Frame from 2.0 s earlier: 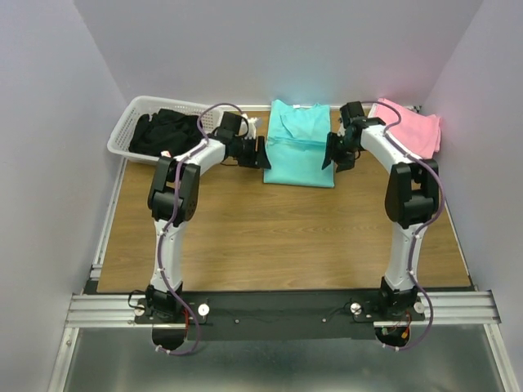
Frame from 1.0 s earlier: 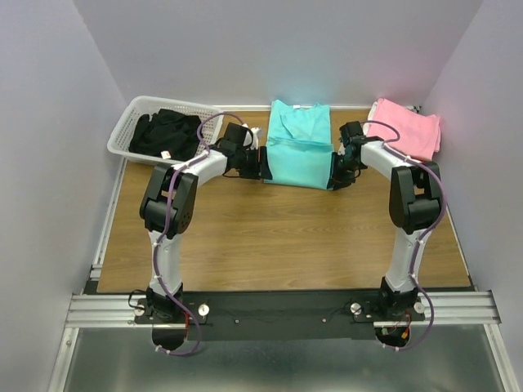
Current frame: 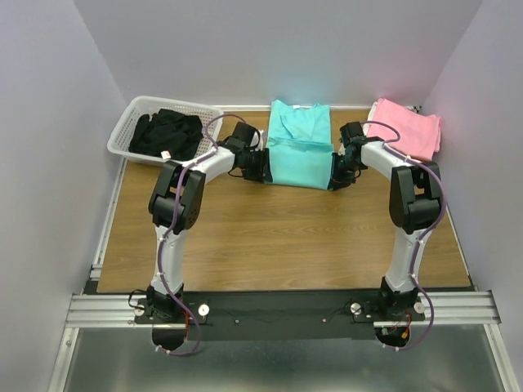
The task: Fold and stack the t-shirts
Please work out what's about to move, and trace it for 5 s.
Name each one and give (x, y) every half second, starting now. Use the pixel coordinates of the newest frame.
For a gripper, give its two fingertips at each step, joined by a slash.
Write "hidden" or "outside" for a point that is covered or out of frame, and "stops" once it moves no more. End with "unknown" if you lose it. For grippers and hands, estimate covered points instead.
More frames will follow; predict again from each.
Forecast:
teal t-shirt: (299, 145) (300, 146) (298, 159) (297, 172) (295, 187) (293, 207) (293, 209) (294, 199) (292, 185) (291, 177) (289, 181)
robot's left gripper: (263, 180)/(272, 180) (268, 182)/(268, 182) (266, 188)/(266, 188) (264, 201)/(264, 201) (260, 219)/(260, 219) (257, 231)/(257, 231) (258, 227)/(258, 227) (256, 205)/(256, 205) (254, 184)/(254, 184) (254, 175)/(254, 175) (250, 191)/(250, 191)
robot's right gripper: (329, 188)/(332, 189) (329, 188)/(331, 189) (331, 191)/(331, 191) (338, 197)/(338, 197) (346, 212)/(346, 212) (352, 222)/(352, 222) (347, 208)/(347, 208) (340, 183)/(340, 183) (329, 162)/(329, 162) (328, 158)/(328, 158) (334, 180)/(334, 180)

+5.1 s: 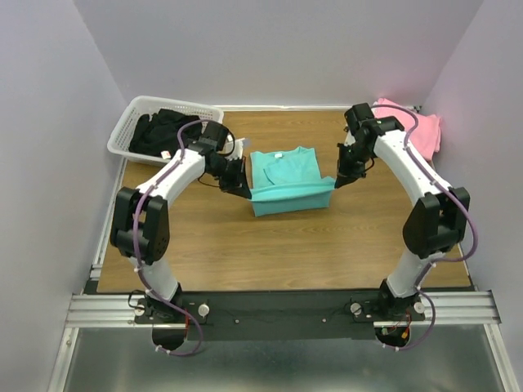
teal t-shirt: (288, 182) (289, 196) (290, 212) (291, 223) (291, 216) (289, 205) (289, 205) (289, 205) (289, 203) (290, 200) (290, 197)
robot's left gripper: (250, 196)/(250, 196) (254, 234)/(254, 234) (254, 244)/(254, 244) (257, 239)/(257, 239) (252, 213)/(252, 213) (239, 175)/(258, 171) (239, 198)/(258, 195) (247, 206)/(259, 205) (250, 205)/(258, 205) (247, 207)/(261, 206) (248, 206)/(263, 205)
robot's right gripper: (337, 186)/(337, 186) (344, 225)/(344, 225) (345, 235)/(345, 235) (344, 223)/(344, 223) (335, 196)/(335, 196) (312, 156)/(336, 158) (330, 177)/(351, 182) (323, 186)/(336, 189) (319, 191)/(325, 193) (315, 187)/(315, 187) (307, 168)/(307, 168)

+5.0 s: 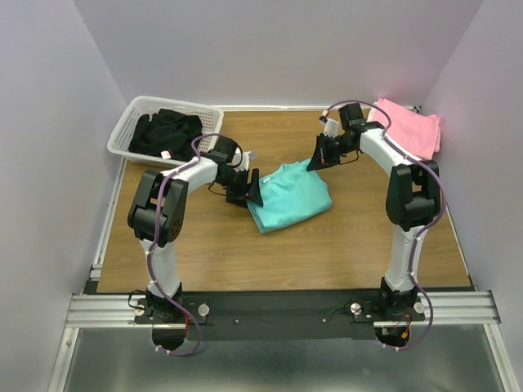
teal t-shirt: (290, 197) (289, 194) (289, 193) (291, 191) (291, 191) (291, 192) (296, 188) (313, 173) (328, 155) (340, 138) (354, 125)
robot's left gripper: (248, 206)/(263, 205) (251, 207)/(260, 207) (256, 204)/(256, 204) (257, 201)/(257, 201) (258, 201)/(258, 201) (259, 201)/(259, 201) (259, 200)/(264, 200) (248, 197)/(258, 198) stops
robot's right gripper: (308, 170)/(308, 170) (300, 168)/(300, 168) (296, 168)/(312, 171) (320, 179)/(334, 185) (312, 180)/(323, 186) (299, 184)/(307, 187) (303, 189)/(303, 189) (325, 174)/(325, 174) (347, 144)/(347, 144) (355, 129)/(355, 129) (371, 116)/(371, 116)

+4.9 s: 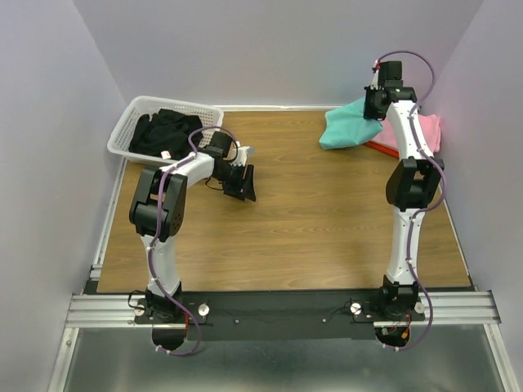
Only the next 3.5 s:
teal t-shirt: (350, 127) (372, 117) (391, 104) (394, 107) (397, 117) (400, 127) stops
robot's left gripper: (245, 199)/(255, 200) (244, 196)/(254, 197) (244, 193)/(255, 193) (244, 193)/(254, 193) (243, 193)/(254, 194) (241, 186)/(252, 186) (239, 157)/(252, 157) (225, 141)/(239, 140)
robot's right gripper: (367, 117)/(367, 117) (389, 107)/(389, 107) (407, 96)/(407, 96) (413, 97)/(413, 97) (418, 103)/(418, 103) (416, 107)/(442, 114) (412, 107)/(439, 116) (344, 156)/(368, 159)

